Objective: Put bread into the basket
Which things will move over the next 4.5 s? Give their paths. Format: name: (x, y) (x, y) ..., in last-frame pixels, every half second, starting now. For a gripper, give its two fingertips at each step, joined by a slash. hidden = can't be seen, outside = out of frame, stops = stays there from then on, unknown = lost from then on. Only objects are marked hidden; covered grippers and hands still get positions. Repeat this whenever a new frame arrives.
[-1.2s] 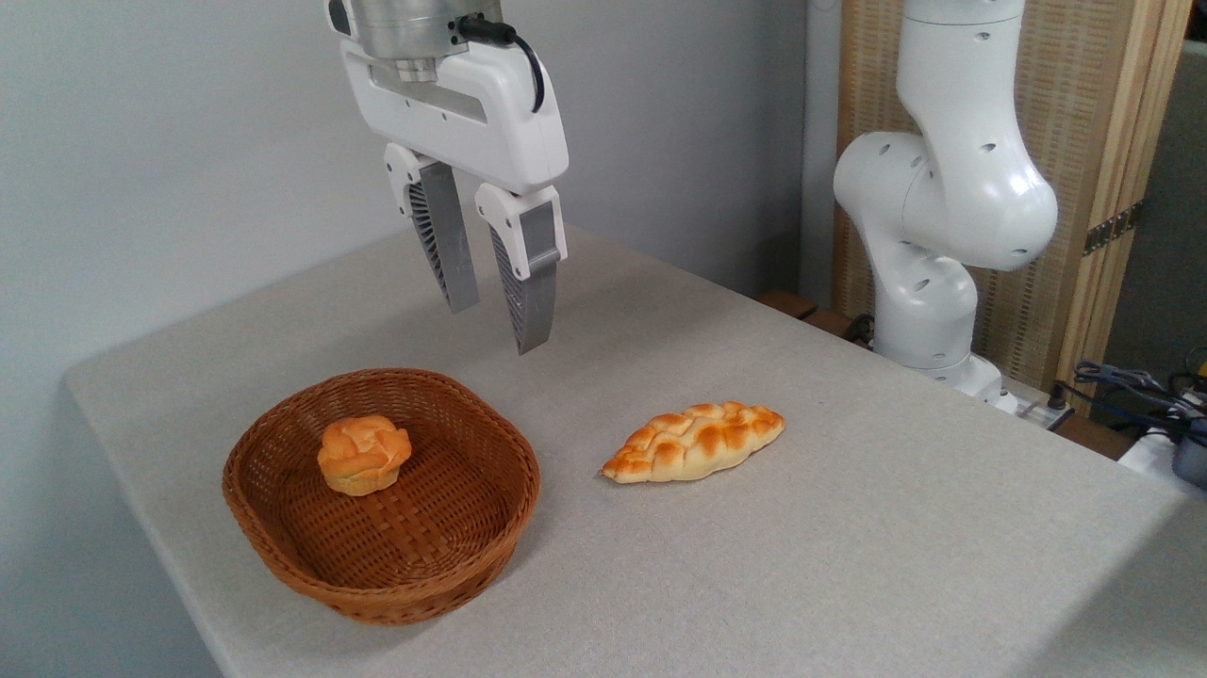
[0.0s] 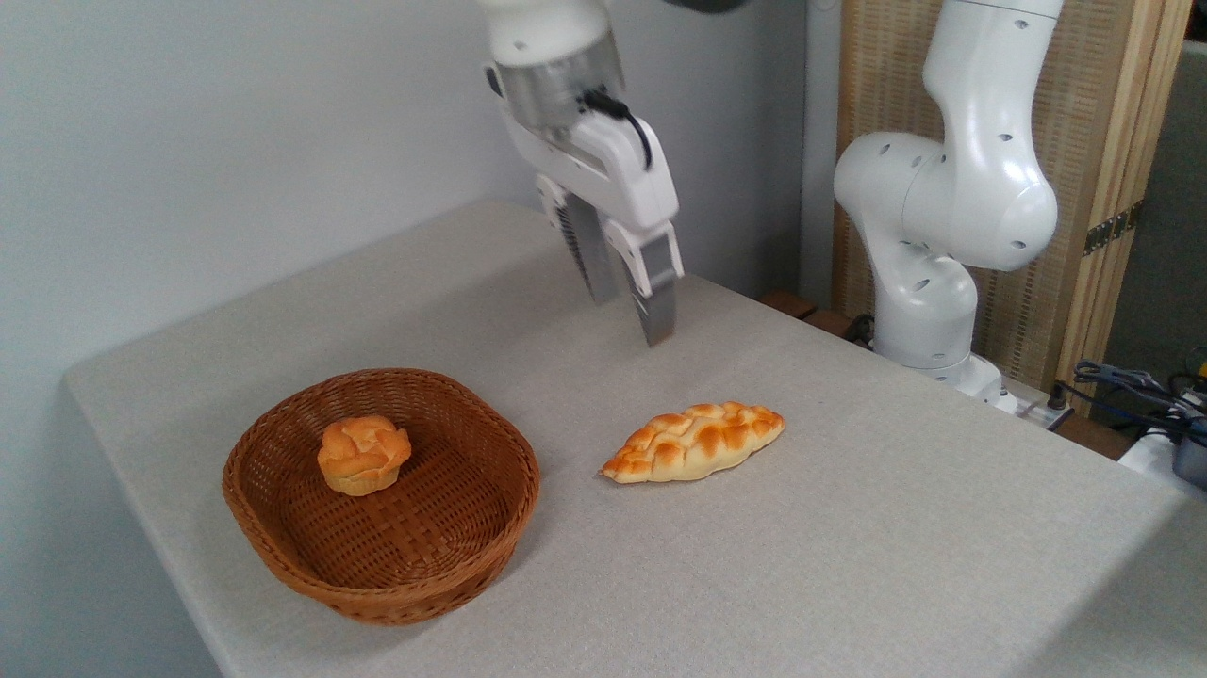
long braided bread: (692, 441) (692, 441) (692, 441) (665, 408) (619, 354) (407, 411) (390, 450) (397, 483) (404, 514) (404, 514)
white gripper with gray fingers: (603, 299)/(660, 341) (638, 354)/(683, 393) (673, 409)/(706, 444) (660, 399)/(686, 431) (615, 345)/(639, 375) (415, 401)/(441, 433) (393, 428)/(428, 475) (389, 418)/(434, 475) (402, 383)/(460, 427) (455, 311)/(526, 347)

